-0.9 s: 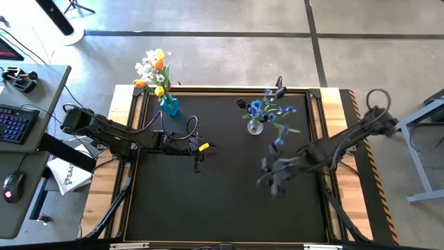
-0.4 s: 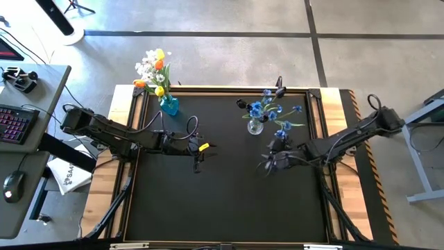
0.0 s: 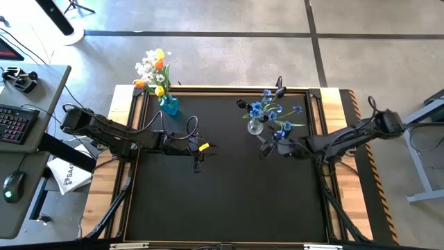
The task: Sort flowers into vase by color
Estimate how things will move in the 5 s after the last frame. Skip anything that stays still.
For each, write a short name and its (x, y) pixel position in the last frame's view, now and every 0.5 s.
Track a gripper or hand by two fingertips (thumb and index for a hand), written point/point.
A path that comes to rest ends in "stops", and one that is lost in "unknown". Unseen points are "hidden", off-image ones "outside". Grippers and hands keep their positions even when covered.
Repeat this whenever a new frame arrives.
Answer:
clear glass vase: (255, 126) (255, 126) (252, 126) (246, 118) (239, 109) stops
bunch of blue and black flowers: (267, 111) (266, 108) (262, 110) (255, 99) (248, 88) stops
left gripper: (217, 153)/(217, 146) (217, 153)/(217, 146) (217, 153)/(217, 146) (217, 153)/(217, 145) (218, 153)/(217, 145) (218, 153)/(218, 145) (217, 153)/(217, 146) (217, 153)/(217, 146) (216, 153)/(216, 145) (190, 139)/(190, 132) (176, 136)/(175, 129)
right gripper: (268, 127)/(282, 124) (255, 124)/(268, 117) (248, 124)/(258, 118) (242, 116)/(252, 109) (237, 107)/(245, 101) (242, 110)/(249, 100) (256, 136)/(260, 124) (271, 152)/(270, 144) (279, 158)/(275, 149) stops

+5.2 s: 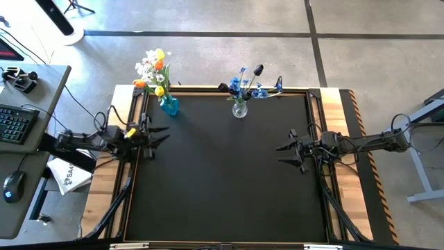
human hand: outside outside outside outside outside outside (11, 218)/(0, 210) (16, 203)/(5, 191) (19, 192)/(8, 178) stops

